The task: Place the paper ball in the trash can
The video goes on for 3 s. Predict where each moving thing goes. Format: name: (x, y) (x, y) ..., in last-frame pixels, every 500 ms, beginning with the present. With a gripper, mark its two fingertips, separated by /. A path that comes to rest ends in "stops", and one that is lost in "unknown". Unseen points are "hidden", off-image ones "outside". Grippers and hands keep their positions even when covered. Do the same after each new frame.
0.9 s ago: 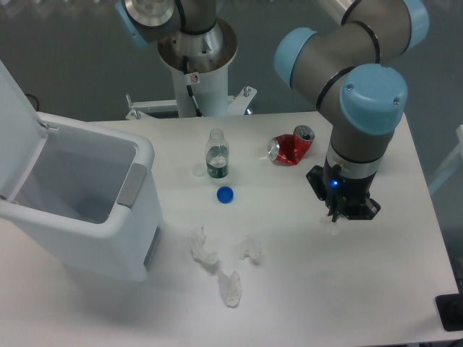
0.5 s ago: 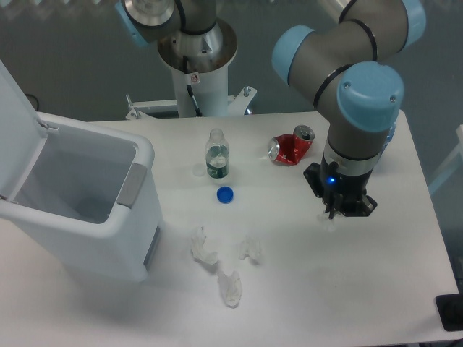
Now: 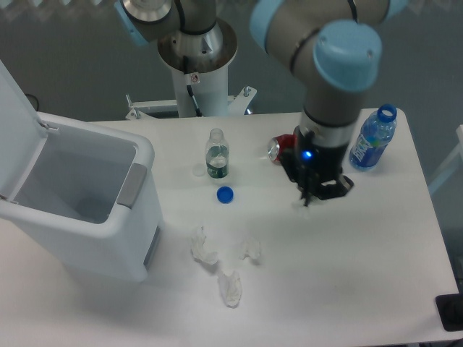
white crumpled paper ball: (304, 208) (233, 191) (157, 170) (102, 169) hidden hidden hidden
gripper: (308, 202)/(308, 202) (229, 181)/(229, 181) (142, 164)/(142, 164) (108, 158)/(104, 155) (96, 174)/(58, 142) (177, 176)/(148, 148) (257, 187)/(223, 161)

